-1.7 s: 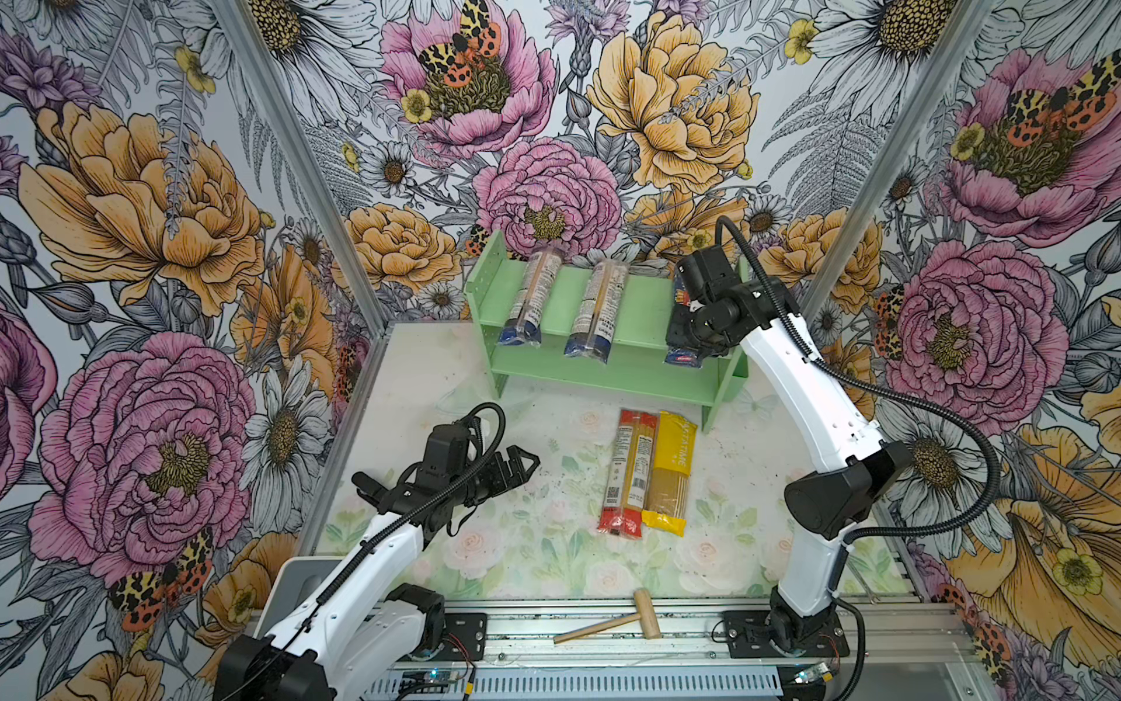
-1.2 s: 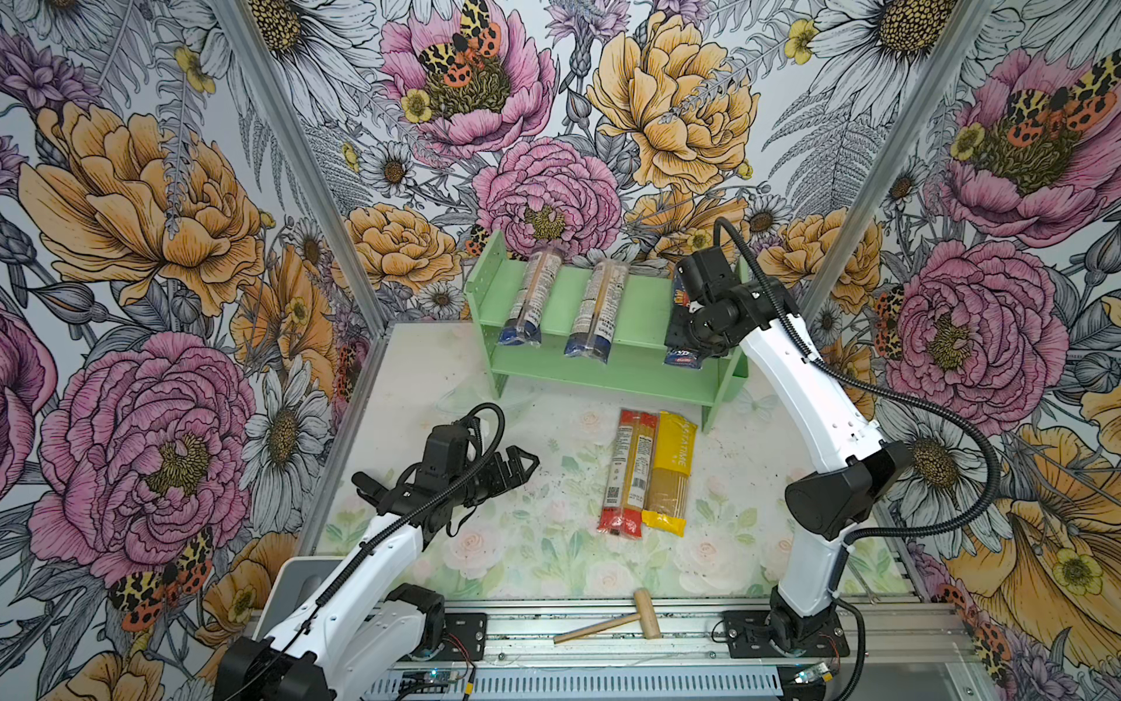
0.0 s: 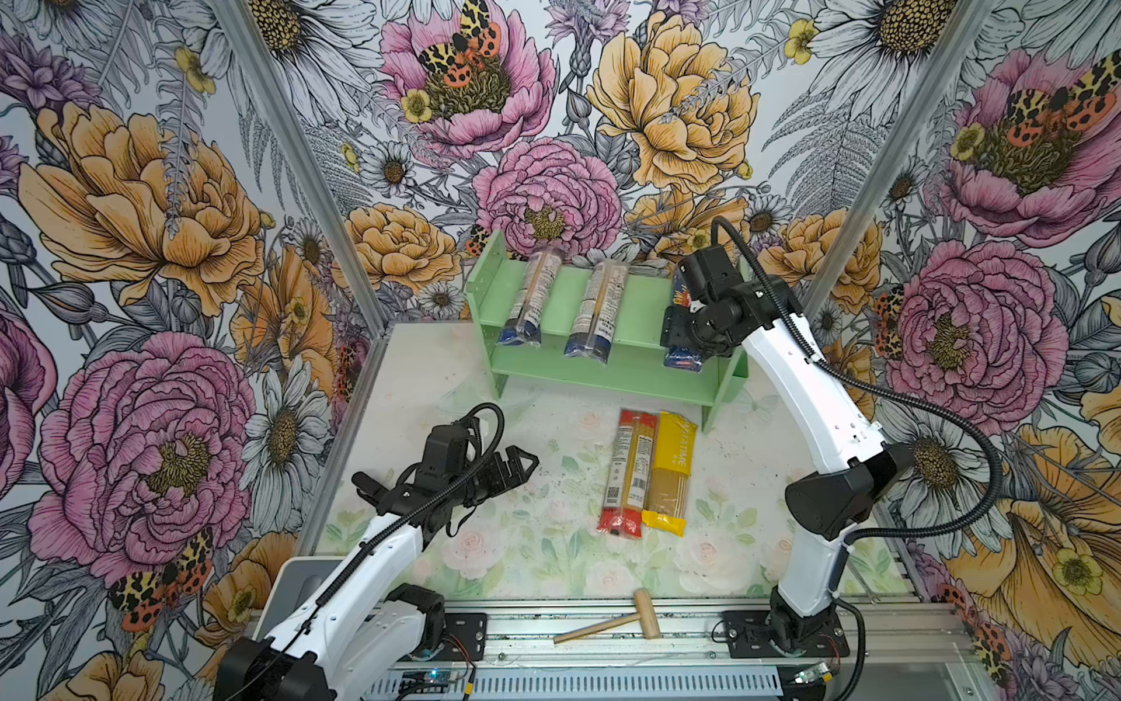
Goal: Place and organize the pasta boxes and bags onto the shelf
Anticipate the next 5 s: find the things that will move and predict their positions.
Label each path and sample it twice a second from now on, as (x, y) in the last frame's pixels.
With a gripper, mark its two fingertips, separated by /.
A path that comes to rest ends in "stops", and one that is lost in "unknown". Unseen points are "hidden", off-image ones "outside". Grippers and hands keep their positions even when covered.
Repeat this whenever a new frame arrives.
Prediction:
robot's right gripper: (668, 335)/(707, 342) (670, 329)/(711, 336) (675, 331)/(717, 337) (690, 339)/(735, 345) (695, 393)/(742, 395) (694, 451)/(748, 452) (687, 466)/(741, 470) (687, 471)/(739, 482) (683, 475)/(733, 489) (668, 478)/(717, 490) (661, 480)/(709, 489)

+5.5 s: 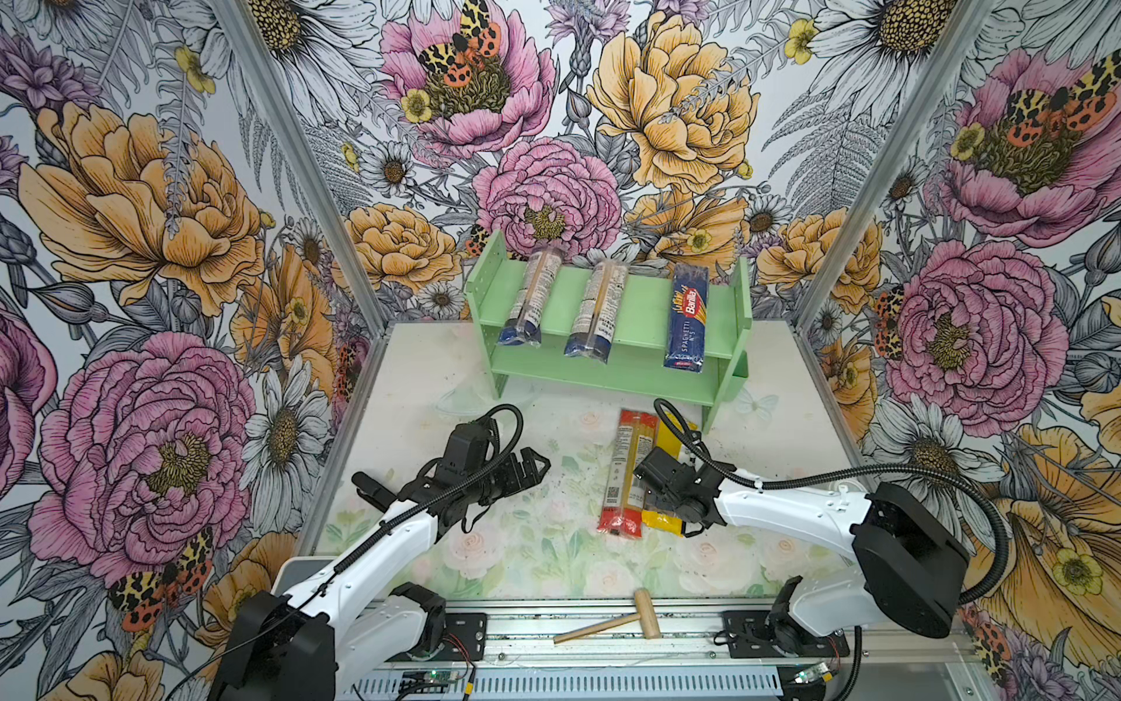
red spaghetti bag: (627, 473) (627, 473) (625, 471) (622, 469) (608, 464) (593, 461) stops
yellow spaghetti bag: (669, 473) (669, 473) (669, 472) (668, 471) (655, 466) (640, 463) (631, 461) stops
robot's left gripper: (515, 480)/(549, 465) (514, 480)/(549, 464) (514, 481)/(549, 465) (514, 481)/(549, 465) (514, 482)/(548, 466) (511, 482)/(545, 466) (510, 481)/(545, 465) (518, 483)/(554, 472) (530, 472)/(567, 469) (528, 471)/(569, 476) (537, 473)/(578, 485)
robot's right gripper: (660, 485)/(707, 493) (651, 484)/(697, 491) (650, 485)/(695, 490) (641, 477)/(685, 483) (625, 472)/(668, 476) (598, 474)/(642, 474) (602, 483)/(646, 480) (616, 475)/(662, 468) (649, 460)/(696, 457) (661, 457)/(708, 456) (663, 458)/(710, 458)

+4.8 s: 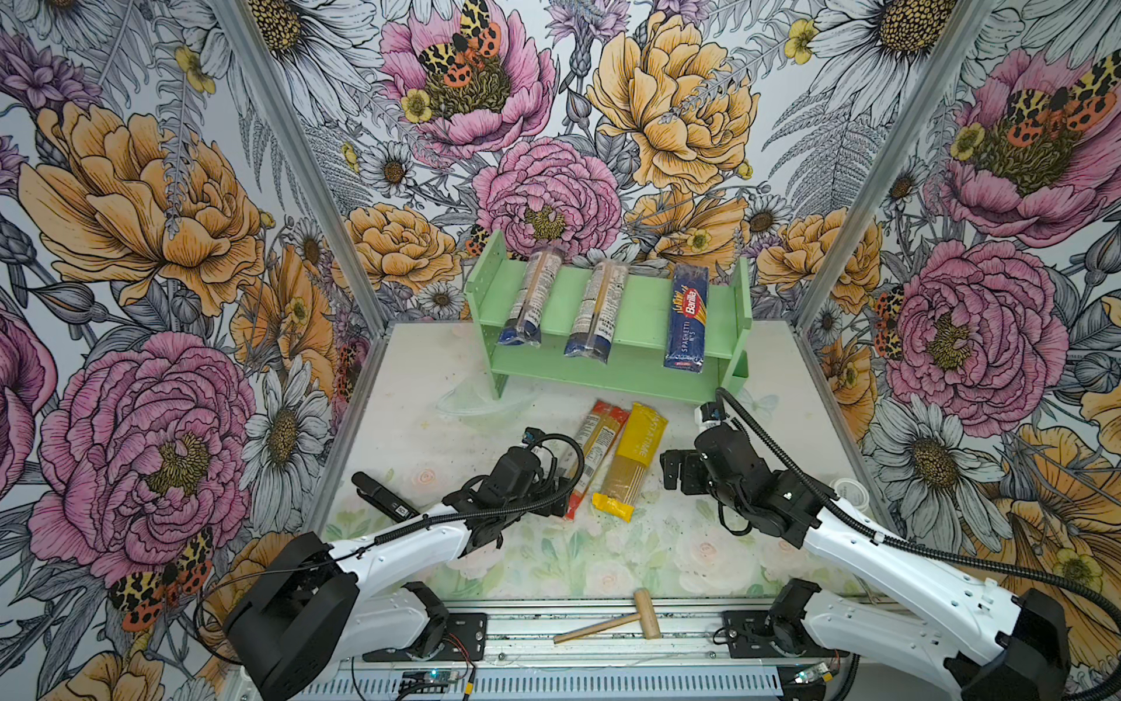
red spaghetti bag: (585, 459) (585, 459) (585, 459) (585, 459) (585, 459) (585, 459) (585, 458) (585, 457) (580, 456) (573, 457) (560, 463)
robot's left gripper: (532, 475)/(573, 485) (542, 475)/(582, 490) (550, 475)/(589, 493) (552, 478)/(591, 496) (555, 475)/(593, 493) (554, 474)/(591, 491) (556, 476)/(585, 489) (561, 477)/(580, 485) (560, 478)/(575, 483) (555, 480)/(569, 484) (543, 488)/(556, 492)

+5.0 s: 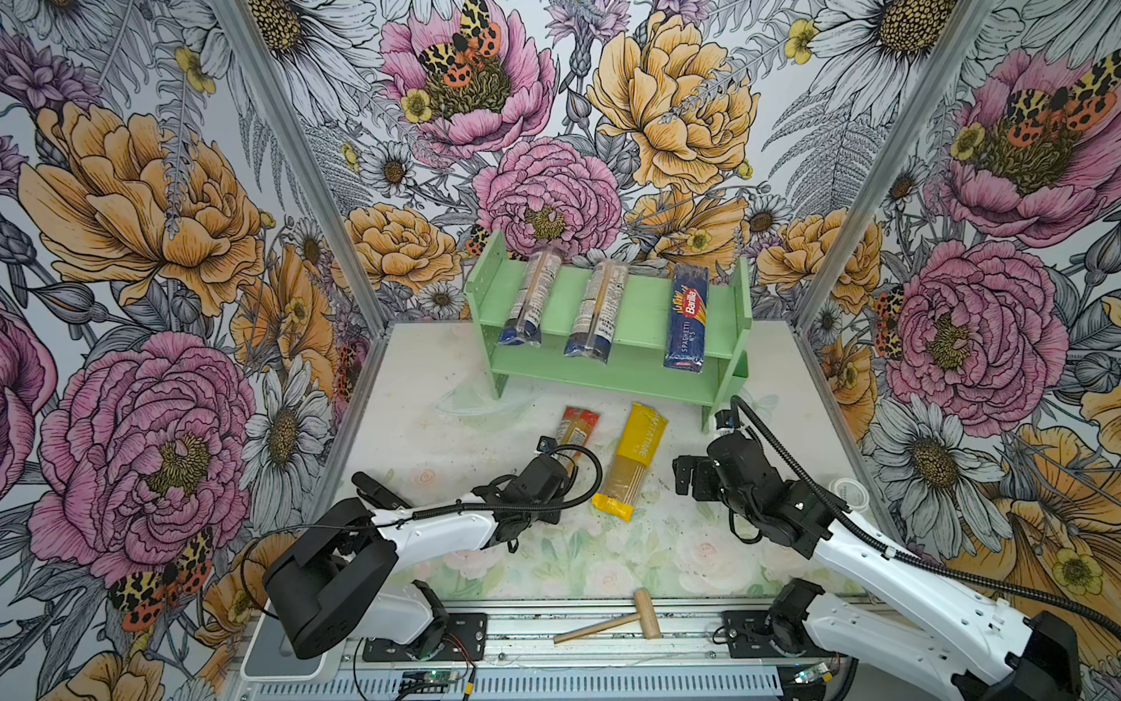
red spaghetti bag: (560, 463) (559, 465) (557, 467) (555, 470) (555, 471) (558, 474) (560, 471) (556, 462) (546, 445) (536, 425) (535, 415)
robot's left gripper: (543, 488)/(556, 492) (534, 498)/(546, 501) (538, 498)/(551, 501) (538, 497)/(550, 500) (536, 496)/(548, 499) (537, 500)/(550, 503) (538, 497)/(550, 500) (534, 492)/(546, 495) (521, 473)/(534, 475) (515, 455)/(529, 456) (514, 447)/(528, 448)

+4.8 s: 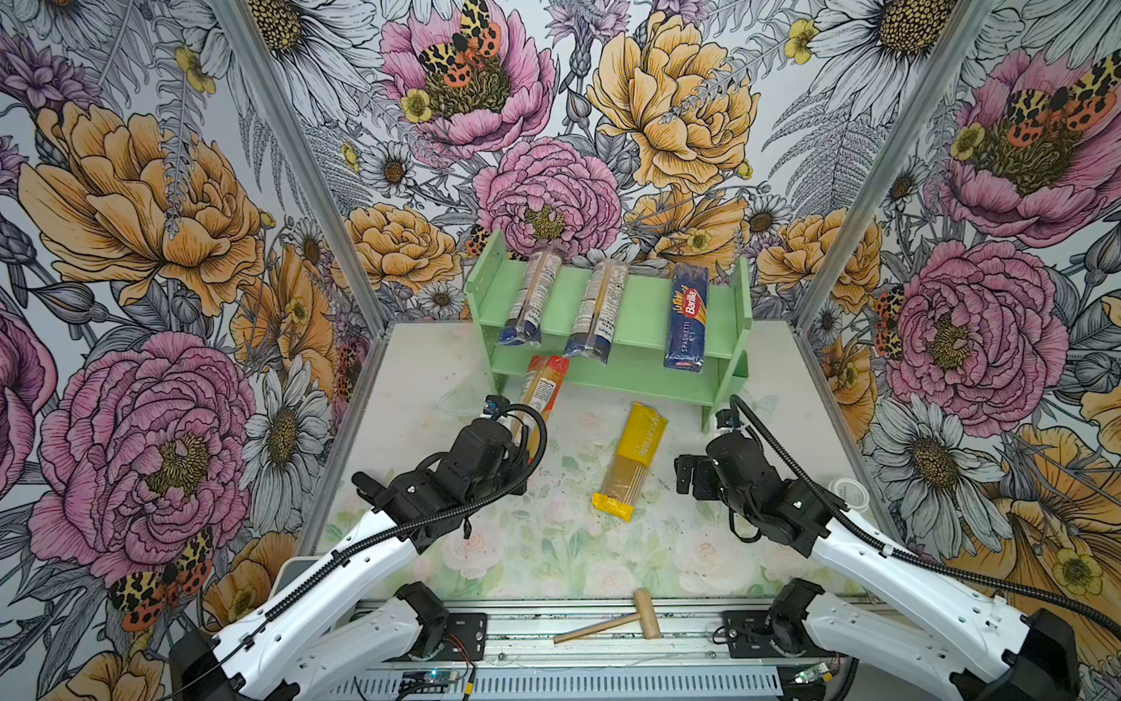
red spaghetti bag: (534, 419) (536, 408) (540, 400) (543, 388) (544, 380) (546, 373) (548, 367) (551, 359) (553, 355) (555, 350) (555, 346)
robot's left gripper: (513, 452)/(527, 453) (514, 441)/(528, 442) (520, 435)/(534, 437) (521, 426)/(535, 428) (524, 419)/(538, 421) (527, 417)/(541, 418) (531, 413)/(545, 415) (533, 406)/(547, 407) (534, 405)/(548, 407) (537, 402)/(551, 404) (538, 394)/(552, 397)

